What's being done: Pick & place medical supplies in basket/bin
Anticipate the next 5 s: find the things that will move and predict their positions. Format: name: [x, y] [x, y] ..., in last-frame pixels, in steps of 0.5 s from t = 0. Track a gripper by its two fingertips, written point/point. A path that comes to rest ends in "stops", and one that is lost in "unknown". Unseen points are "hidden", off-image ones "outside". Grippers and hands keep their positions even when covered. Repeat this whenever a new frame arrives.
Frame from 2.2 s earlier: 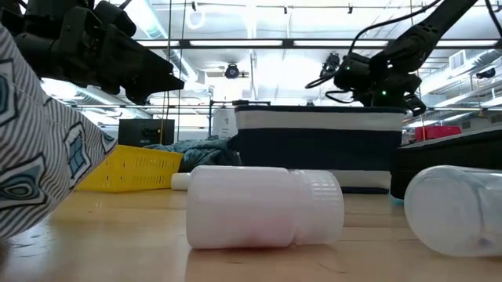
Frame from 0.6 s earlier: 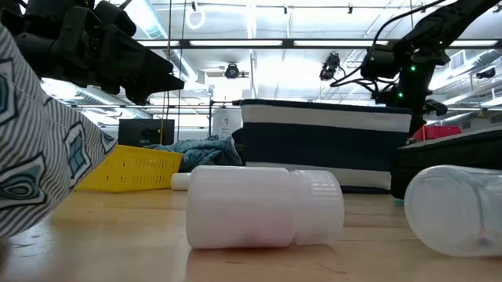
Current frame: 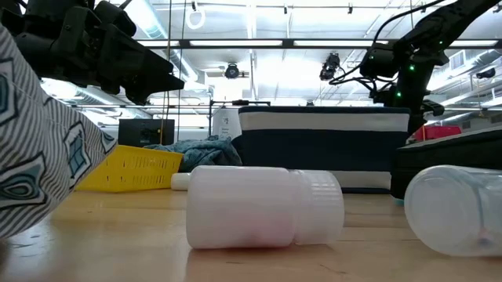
navy and white striped fabric bin: [322, 150] [333, 150] [334, 150] [334, 150] [334, 150] [332, 149] [326, 149] stops
yellow plastic basket: [120, 167] [120, 167] [120, 167] [120, 167] [120, 167] [120, 167] [120, 167] [120, 167] [119, 167] [115, 158] [115, 157]
robot's left gripper: [185, 84]/[174, 69] [185, 84]/[174, 69] [184, 89]/[174, 73] [197, 114]/[191, 108] [201, 116]/[197, 111] [201, 116]/[197, 111] [200, 117]/[196, 112] [195, 126]/[189, 121] [193, 157]/[188, 159] [194, 183]/[191, 190] [193, 185]/[193, 187]
robot's right gripper: [389, 145]/[399, 143] [394, 139]/[406, 134] [332, 87]/[340, 87] [308, 46]/[311, 52] [322, 82]/[323, 82] [282, 119]/[282, 119] [243, 113]/[243, 113] [240, 80]/[240, 80] [265, 43]/[269, 44] [269, 35]/[273, 36] [270, 31]/[274, 33]

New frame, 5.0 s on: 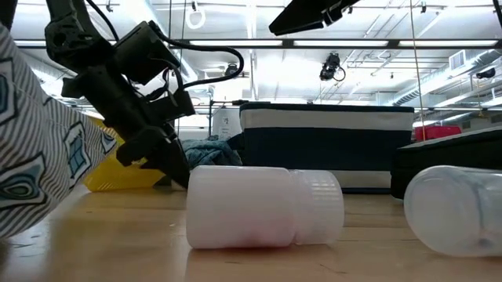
white bandage roll: [196, 182] [198, 172] [202, 126] [206, 81] [206, 80] [211, 66] stops
yellow plastic basket: [115, 157] [104, 166] stops
robot's left gripper: [193, 185]/[193, 187] [194, 173]/[194, 175] [198, 130]/[198, 131] [203, 88]/[202, 88] [203, 87]/[202, 86] [208, 76]/[208, 75] [211, 69]/[210, 68] stops
robot's right gripper: [270, 31]/[274, 33] [271, 37]/[274, 41] [269, 43]/[272, 48] [240, 49]/[243, 56] [239, 57]/[243, 67] [235, 50]/[237, 63] [229, 48]/[232, 61] [229, 45]/[230, 56] [225, 52]/[226, 61] [223, 51]/[224, 58] [223, 53]/[223, 54]

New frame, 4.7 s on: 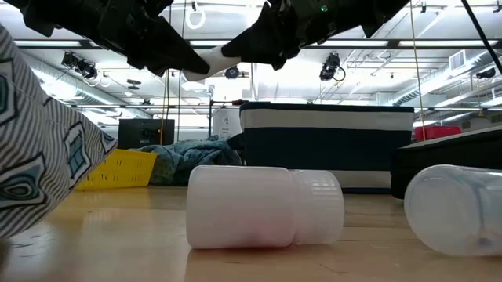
white bandage roll: [212, 63] [212, 63] [213, 65] [211, 59] [228, 53] [264, 50] [316, 72] [351, 96] hidden hidden hidden
robot's left gripper: [210, 71]/[209, 70] [209, 71]/[208, 66] [208, 40]/[198, 19] [171, 49]/[161, 27] [169, 62]/[159, 42] stops
robot's right gripper: [223, 52]/[223, 56] [224, 54]/[224, 56] [225, 57]/[225, 58] [218, 38]/[218, 40] [219, 43]/[220, 45] [275, 51]/[275, 52] [326, 76]/[327, 77] [364, 93]/[366, 93] [383, 113]/[385, 113] [385, 139]/[387, 139] [381, 142]/[388, 142]

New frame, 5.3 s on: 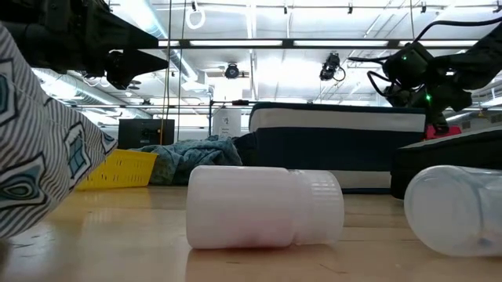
robot's left gripper: [169, 63]/[160, 43] [169, 65]/[160, 45] [169, 67]/[160, 48] [168, 68]/[160, 49] [168, 69]/[160, 51] [168, 69]/[160, 50] [169, 68]/[160, 50] [169, 68]/[160, 50] [168, 69]/[160, 51] [172, 67]/[161, 47] [176, 71]/[164, 53]
robot's right gripper: [376, 141]/[391, 140] [368, 135]/[382, 136] [373, 123]/[387, 122] [350, 103]/[366, 105] [316, 88]/[321, 88] [306, 115]/[306, 115] [276, 123]/[276, 123] [246, 114]/[246, 114] [238, 88]/[238, 88] [231, 32]/[232, 38] [271, 25]/[262, 39]

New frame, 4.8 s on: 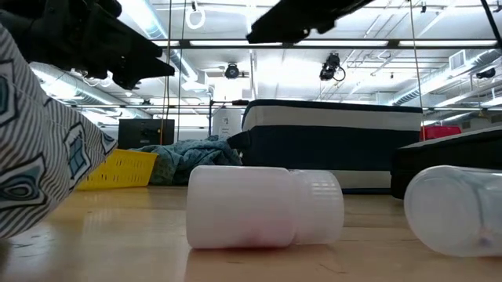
clear plastic pill bottle: [474, 211] [474, 211] [474, 211] [474, 211] [474, 211] [474, 211] [467, 210] [414, 175] [285, 78] [199, 15] [181, 2]
robot's left gripper: [175, 70]/[164, 53] [176, 71]/[164, 52] [175, 73]/[164, 53] [175, 74]/[164, 55] [175, 75]/[163, 57] [175, 75]/[164, 56] [175, 75]/[163, 56] [175, 75]/[163, 57] [176, 70]/[164, 51] [178, 41]/[162, 13] [176, 10]/outside
robot's right gripper: [252, 33]/[248, 40] [317, 41]/[294, 63] [360, 89]/[317, 114] outside/[413, 99] outside/[457, 183] outside/[447, 187] outside/[458, 226] [442, 205]/[399, 200] [277, 81]/[273, 83] outside/[187, 2] outside/[178, 4]

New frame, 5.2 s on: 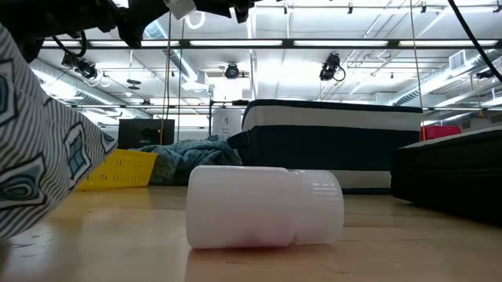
clear plastic pill bottle: [178, 0] [174, 0] hidden [174, 1] [173, 0] [173, 0] [174, 0] [172, 15] [167, 41] [139, 39] [129, 63]
robot's left gripper: [177, 4]/outside outside outside outside outside outside outside outside [181, 30]/[182, 27] [154, 10]/outside [155, 70]/[145, 59]
robot's right gripper: outside/[176, 0] outside outside outside outside outside outside [176, 26]/[185, 39] [184, 35]/[188, 47] [189, 36]/[191, 50] [191, 36]/[191, 51]

